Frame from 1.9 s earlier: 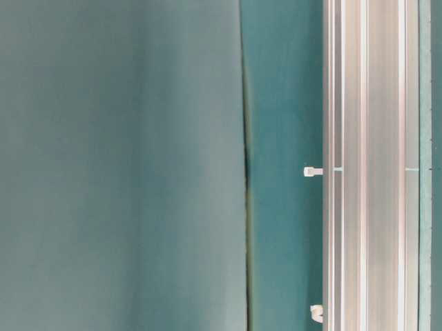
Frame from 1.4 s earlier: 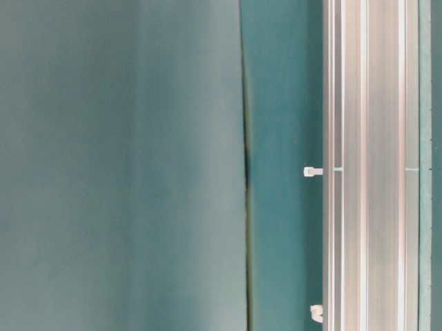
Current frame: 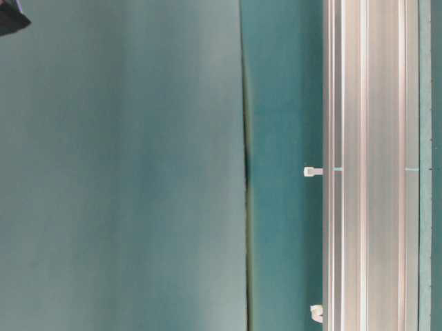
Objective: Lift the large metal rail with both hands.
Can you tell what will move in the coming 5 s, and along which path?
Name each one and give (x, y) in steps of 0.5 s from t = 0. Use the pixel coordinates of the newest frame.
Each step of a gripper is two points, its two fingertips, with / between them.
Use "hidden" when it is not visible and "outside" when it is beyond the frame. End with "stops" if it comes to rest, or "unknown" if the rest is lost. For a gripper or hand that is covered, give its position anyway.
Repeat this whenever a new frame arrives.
large metal rail: (371, 168) (371, 168) (371, 168) (371, 168) (371, 168) (371, 168) (368, 167) (332, 168) (211, 179) (87, 180) (24, 177)
right gripper: outside outside outside outside outside (356, 1)/(345, 1) (356, 1)/(345, 1) outside (198, 5)/(196, 6) (114, 7)/(121, 8) outside

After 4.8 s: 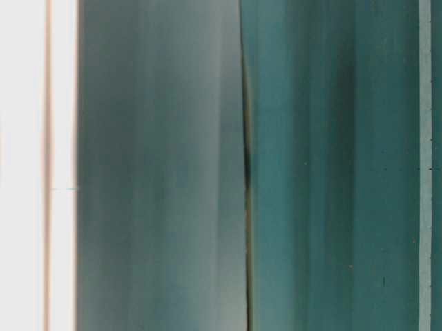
large metal rail: (24, 177) hidden hidden hidden hidden hidden hidden hidden (196, 166) (280, 171) (322, 169)
right gripper: outside outside outside outside outside outside outside outside outside (280, 2)/(271, 3) (306, 0)/(298, 1)

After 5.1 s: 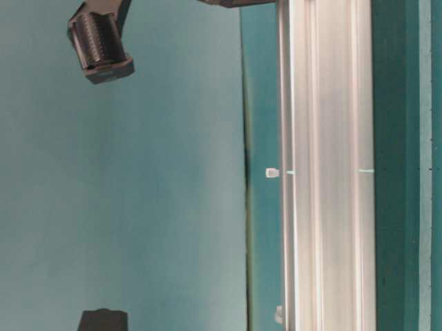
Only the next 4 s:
large metal rail: (327, 168) (358, 167) (367, 166) (370, 166) stops

